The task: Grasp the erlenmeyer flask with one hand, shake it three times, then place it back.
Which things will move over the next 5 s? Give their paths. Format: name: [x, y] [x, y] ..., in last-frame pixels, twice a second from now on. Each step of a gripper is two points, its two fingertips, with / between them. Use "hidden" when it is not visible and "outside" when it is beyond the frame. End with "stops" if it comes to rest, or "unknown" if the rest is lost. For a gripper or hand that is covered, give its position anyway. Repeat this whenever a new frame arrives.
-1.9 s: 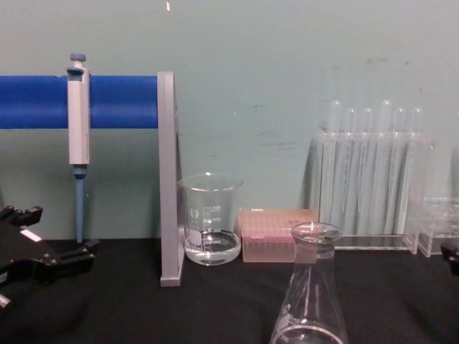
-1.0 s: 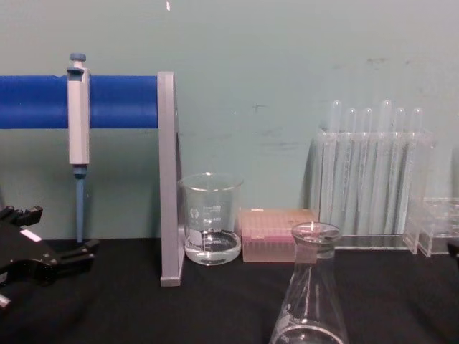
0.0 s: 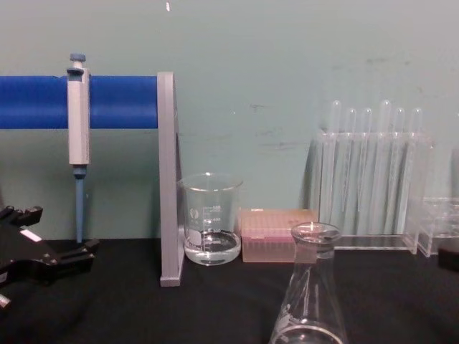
right gripper: [442, 258]/[458, 222] [393, 268]/[415, 228] [349, 276]/[373, 235] [316, 280]/[339, 242] [301, 278]/[324, 243] [296, 276]/[320, 242] [295, 276]/[319, 242] [295, 275]/[319, 242] [296, 274]/[317, 244] [298, 269]/[315, 247] [303, 256]/[318, 241]

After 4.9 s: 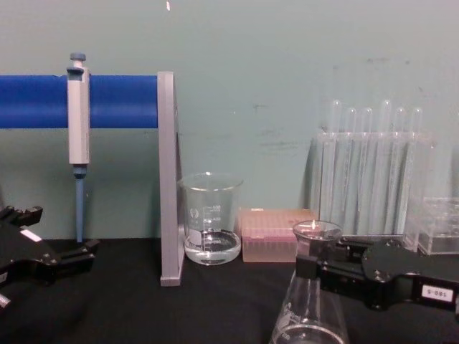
glass erlenmeyer flask: [312, 296] [323, 274] [367, 186] [406, 180] [389, 182] [337, 190] [285, 199] [359, 177] [435, 181] [426, 175] [338, 188]
right gripper: [300, 266]/[313, 249] [317, 219]/[334, 205] [362, 128]/[387, 120] [400, 122]/[428, 115] [384, 124]/[412, 118] [332, 130]/[356, 120] [280, 136]/[300, 123] [355, 118]/[379, 110] [440, 115]/[447, 109] [427, 116]/[449, 109] [336, 126]/[358, 116]

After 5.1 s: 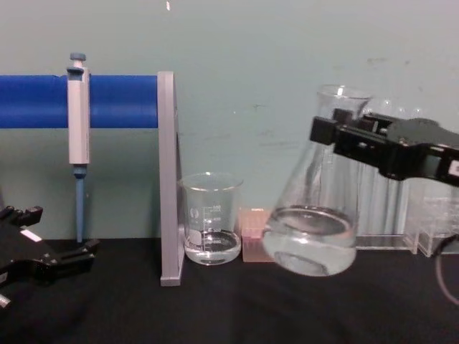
glass erlenmeyer flask: [318, 191] [306, 193] [382, 187] [414, 186] [382, 189] [350, 193] [332, 195] [326, 202] [326, 231] [324, 266] [320, 286]
right gripper: [315, 129]/[336, 118] [303, 130]/[323, 119] [380, 128]/[403, 119] [413, 127]/[437, 119] [379, 130]/[403, 121] [346, 132]/[368, 122] [328, 134]/[349, 123] [322, 141]/[341, 129] [321, 172]/[338, 157] [317, 218]/[330, 199] [311, 251]/[323, 231]

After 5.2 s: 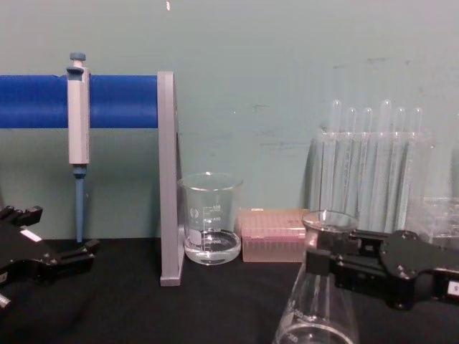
glass erlenmeyer flask: [319, 292] [317, 297] [317, 300] [316, 302] stops
right gripper: [310, 260]/[321, 241] [306, 270]/[318, 249] [305, 276]/[316, 256] [304, 280]/[315, 260] [304, 281]/[315, 260] [303, 283]/[315, 260] [301, 289]/[319, 255] [301, 292]/[321, 252] [305, 294]/[325, 253] [338, 301]/[353, 259] [390, 282]/[409, 244]

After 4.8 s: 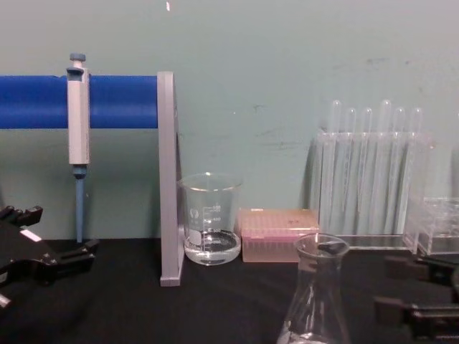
right gripper: [378, 310]/[388, 267] [409, 239]/[440, 210] [384, 178]/[427, 161] [392, 218]/[442, 208] [387, 240]/[437, 230] stops

